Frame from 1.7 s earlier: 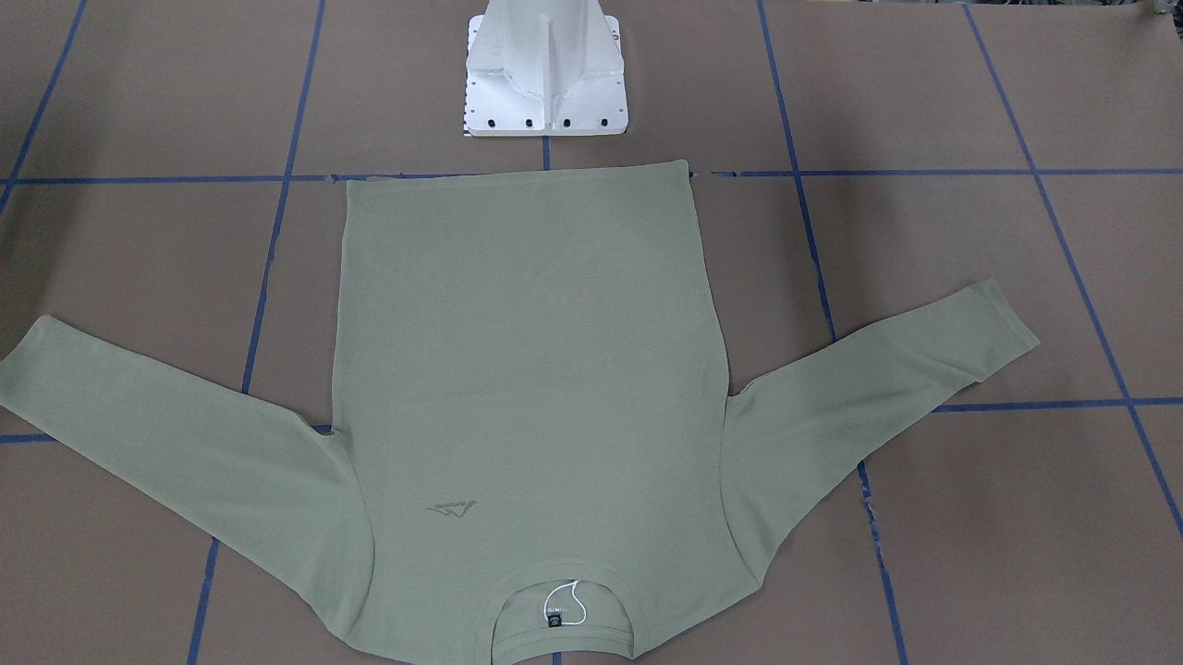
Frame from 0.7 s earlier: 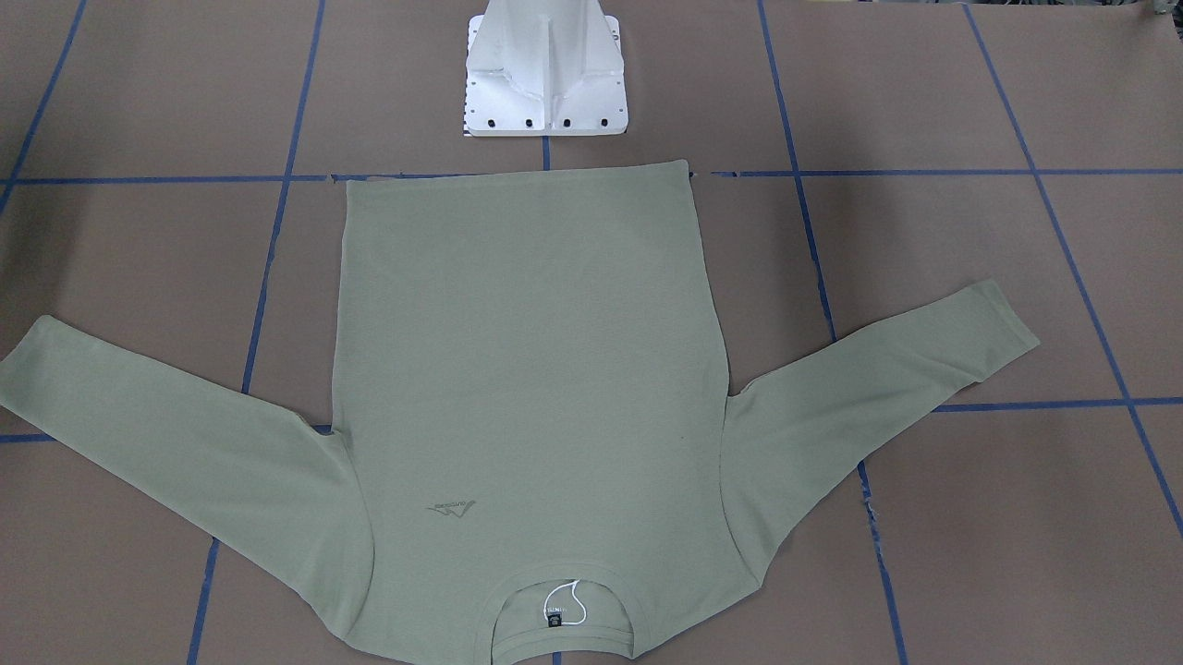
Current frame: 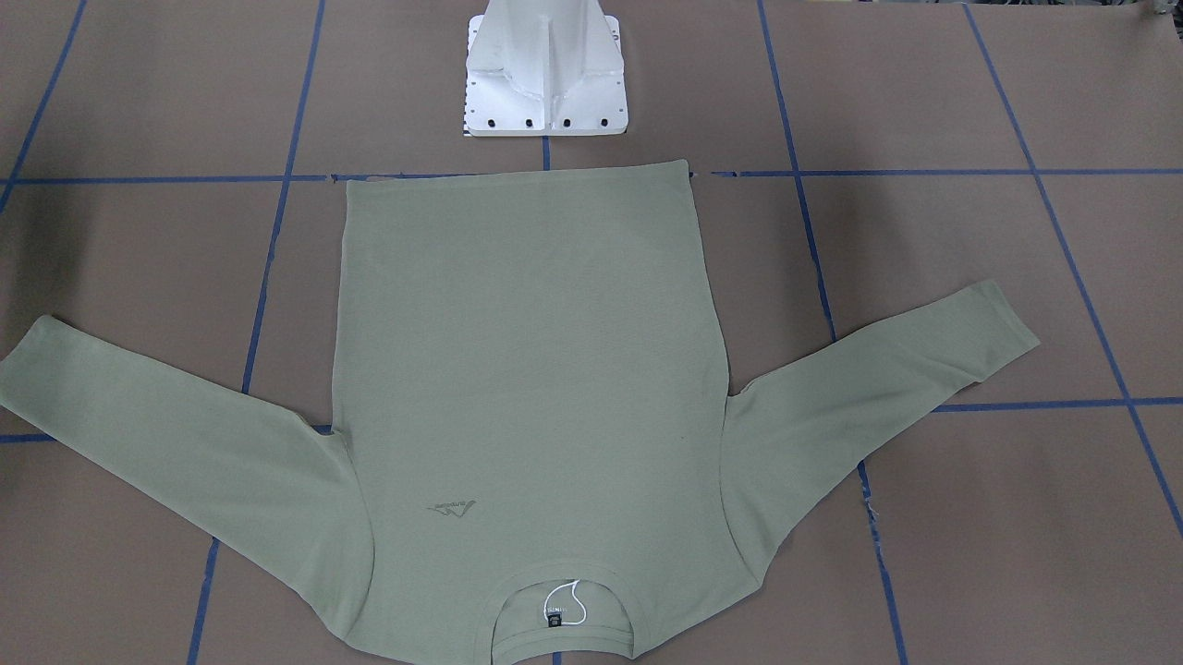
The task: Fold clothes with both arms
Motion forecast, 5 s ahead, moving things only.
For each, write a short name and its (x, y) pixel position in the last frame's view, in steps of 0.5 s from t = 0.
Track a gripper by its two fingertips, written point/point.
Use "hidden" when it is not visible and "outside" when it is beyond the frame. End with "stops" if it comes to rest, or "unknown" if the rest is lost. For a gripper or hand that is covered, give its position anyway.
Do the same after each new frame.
robot's right gripper: outside outside outside (21, 364)/outside (28, 353)/outside (41, 348)/outside (45, 349)/outside (34, 357)/(10, 364) (28, 353)/(26, 354) (48, 327)/(46, 328) (130, 366)/(128, 367)

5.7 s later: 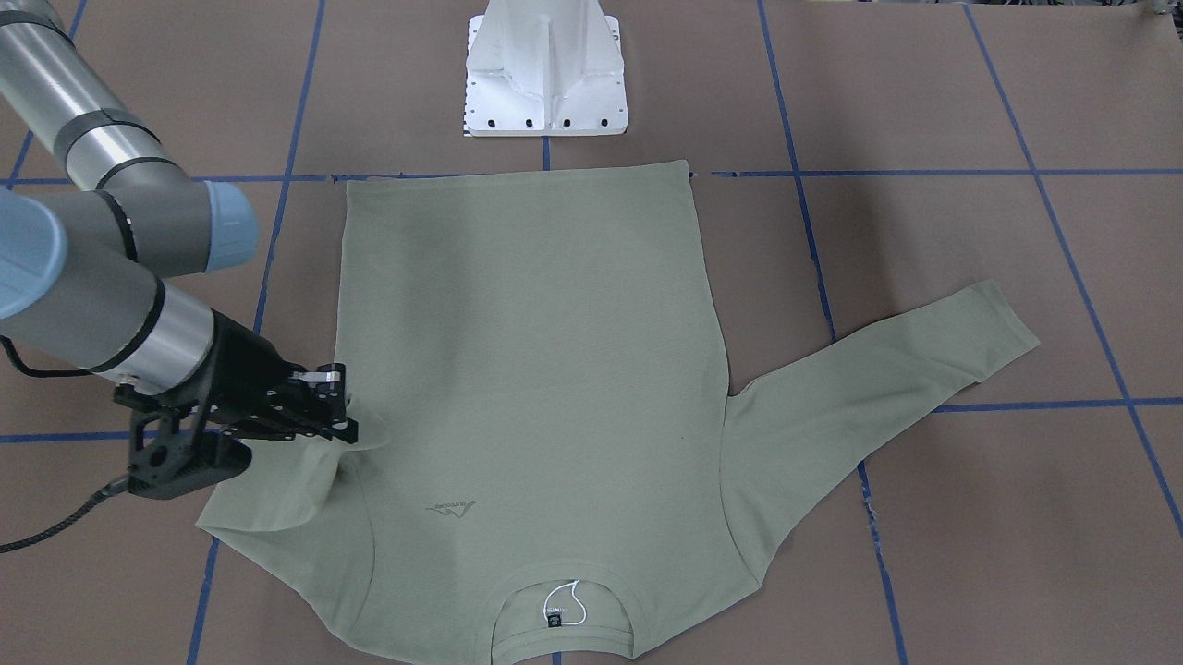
robot's left gripper: outside outside outside outside outside outside outside/(1167, 286) (1088, 303)/(1040, 304) (1052, 311)/(1002, 319) (1038, 313)/(987, 322) (1034, 313)/(986, 322)
robot's right gripper: (357, 435)/(354, 435) (594, 426)/(591, 427) (707, 378)/(704, 379) (700, 396)/(698, 397) (763, 417)/(744, 427) (798, 387)/(731, 419) (761, 362)/(687, 387) (665, 342)/(583, 353) (491, 318)/(407, 324) (446, 313)/(363, 318) (446, 311)/(362, 317)

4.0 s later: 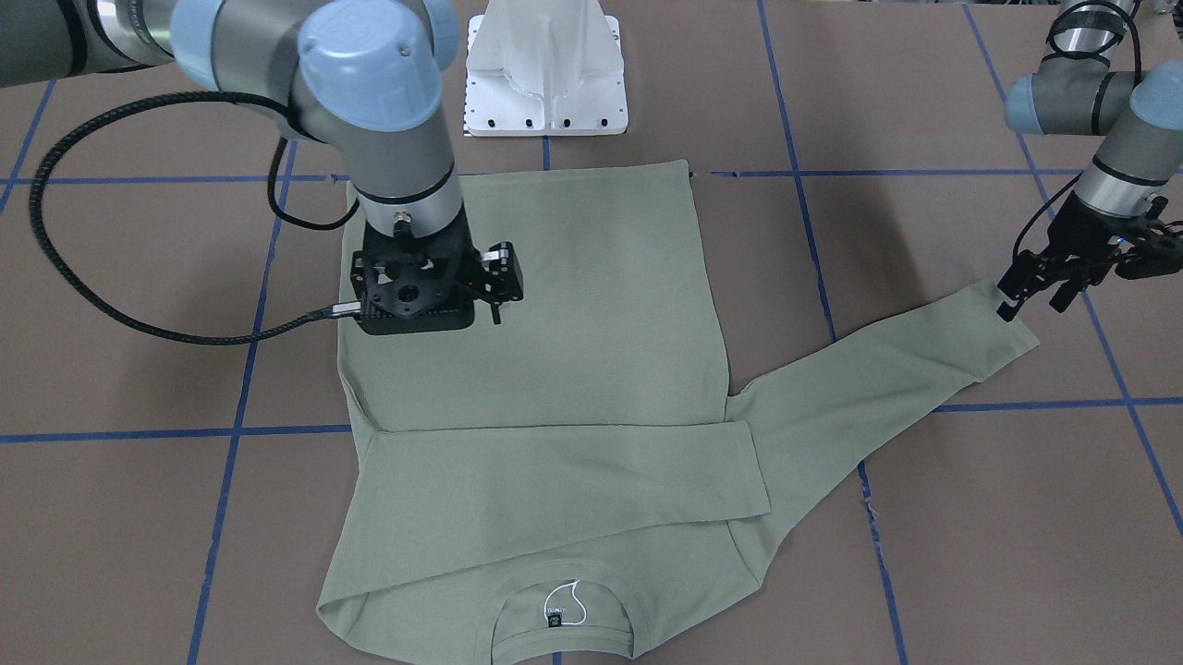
green long-sleeve shirt: (573, 417) (573, 417) (573, 417) (572, 417) (571, 417) (570, 417) (561, 418) (552, 419) (543, 419) stops
robot's left gripper: (1052, 311)/(1003, 318) (1038, 313)/(988, 322) (1034, 313)/(986, 322) (1020, 319)/(993, 324) (1002, 320)/(1000, 321) (963, 294)/(961, 295) (878, 313)/(876, 313) (787, 373)/(784, 374) (585, 396)/(582, 397) (457, 390)/(455, 391) (447, 403)/(445, 404)
robot's right gripper: (496, 318)/(412, 325) (446, 313)/(363, 318) (446, 311)/(362, 317) (446, 309)/(362, 315) (442, 303)/(358, 310) (383, 289)/(300, 293) (306, 257)/(224, 259) (241, 239)/(158, 239) stops

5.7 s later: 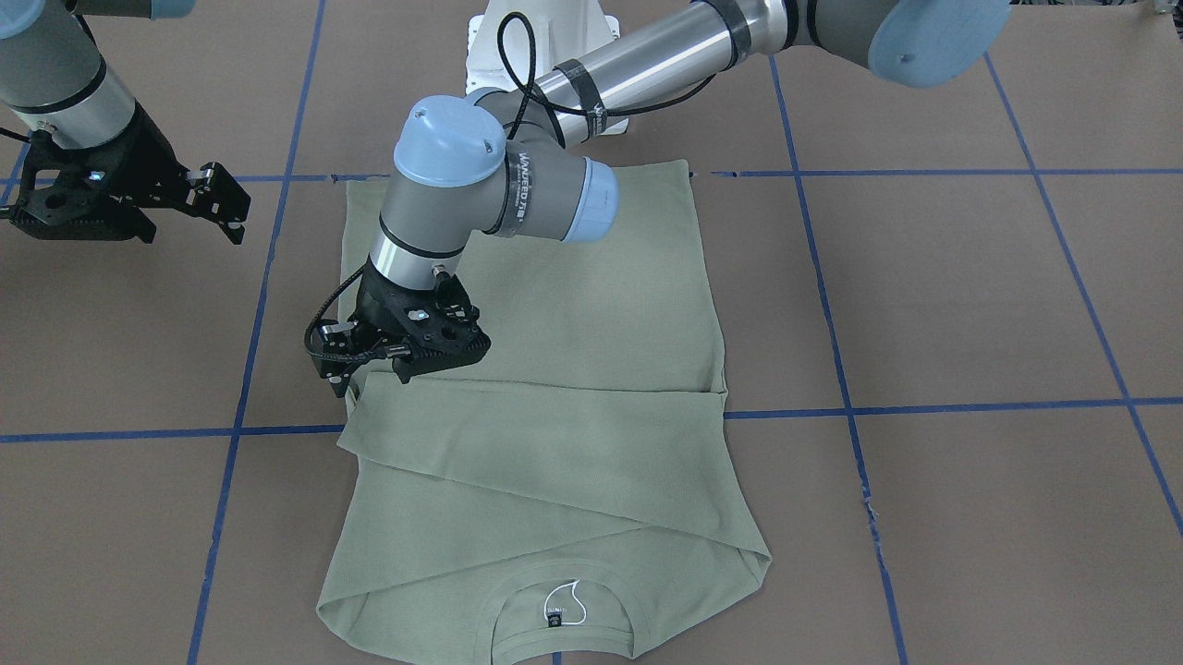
robot's left gripper: (395, 380)/(346, 389) (454, 390)/(380, 400) (584, 350)/(514, 352) (731, 261)/(661, 254) (763, 223)/(692, 215) stops
robot's right gripper: (238, 238)/(156, 237) (238, 238)/(157, 236) (298, 225)/(224, 224) (368, 213)/(301, 212) (389, 199)/(329, 198) (389, 201)/(330, 198) (385, 200)/(332, 199) (377, 194)/(325, 195) (378, 193)/(332, 194) (374, 193)/(339, 194) (362, 193)/(360, 193)

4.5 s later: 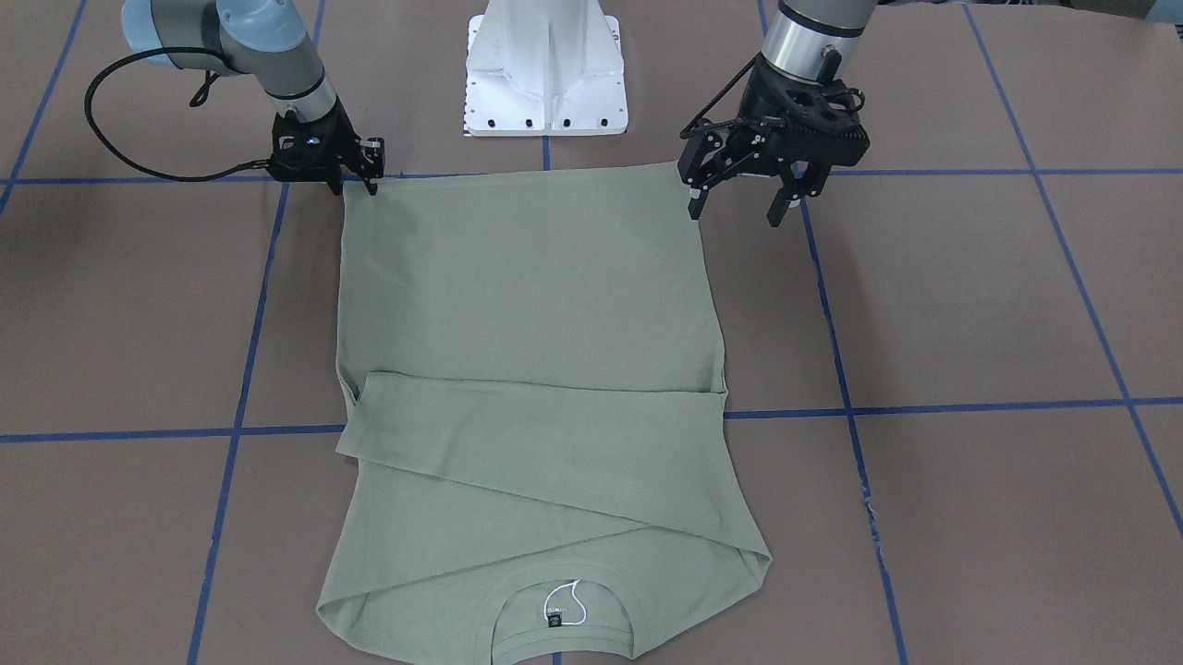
robot's left gripper: (768, 225)/(696, 217) (768, 225)/(696, 218) (759, 219)/(690, 215) (690, 165)/(633, 171) (684, 156)/(631, 167) (701, 174)/(652, 187) (700, 173)/(654, 186) (694, 167)/(652, 178) (687, 166)/(654, 175) (670, 167)/(666, 168) (669, 139)/(666, 139)
robot's right gripper: (374, 193)/(341, 194) (362, 192)/(361, 192) (370, 181)/(368, 181) (371, 178)/(369, 178) (369, 181)/(367, 181) (373, 181)/(371, 181) (373, 181)/(371, 181) (373, 182)/(371, 182) (372, 182)/(370, 182) (371, 182)/(370, 183) (365, 175)/(364, 175)

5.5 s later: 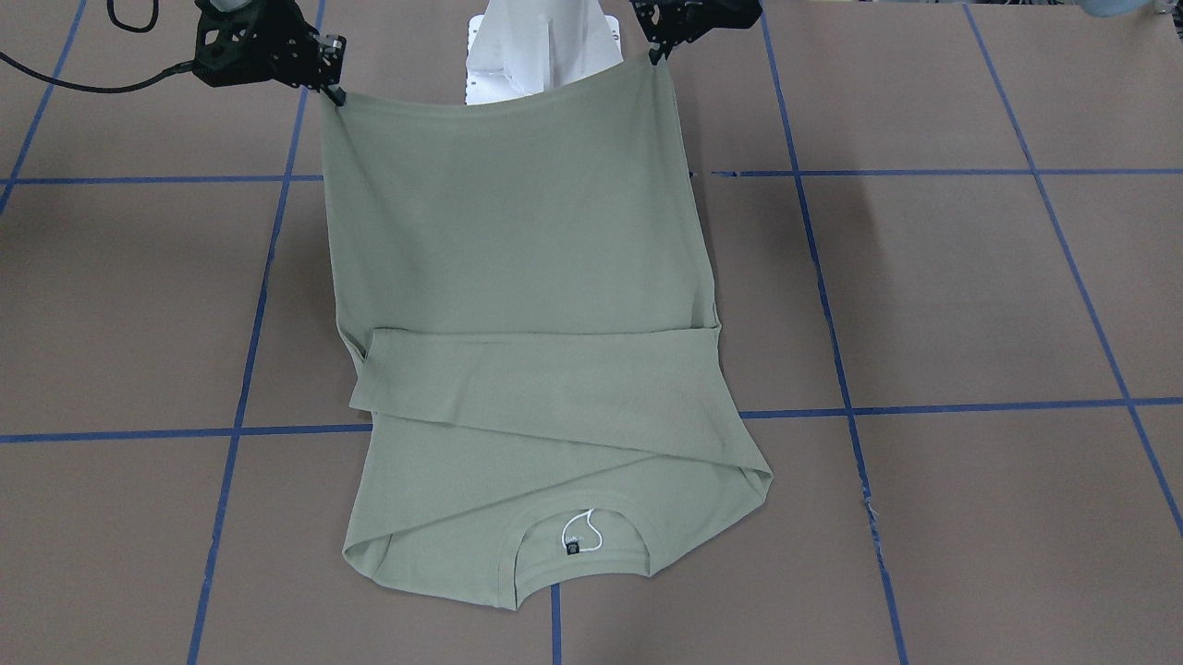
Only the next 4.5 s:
green long-sleeve shirt: (530, 340) (527, 299) (534, 339) (539, 365) (543, 382) (544, 390) (545, 395) stops
robot's left gripper: (657, 62)/(654, 62) (656, 23)/(653, 23) (700, 101)/(696, 101) (716, 210)/(713, 210) (749, 286)/(746, 286) (764, 356)/(761, 357) (763, 405)/(760, 407) (769, 426)/(765, 427) (772, 423)/(748, 431) (785, 403)/(722, 422)
robot's right gripper: (341, 102)/(339, 102) (334, 78)/(332, 78) (365, 173)/(363, 174) (372, 301)/(369, 301) (354, 392)/(352, 392) (349, 434)/(347, 434) (374, 471)/(372, 470) (382, 486)/(379, 486) (393, 498)/(374, 495) (414, 469)/(347, 460)

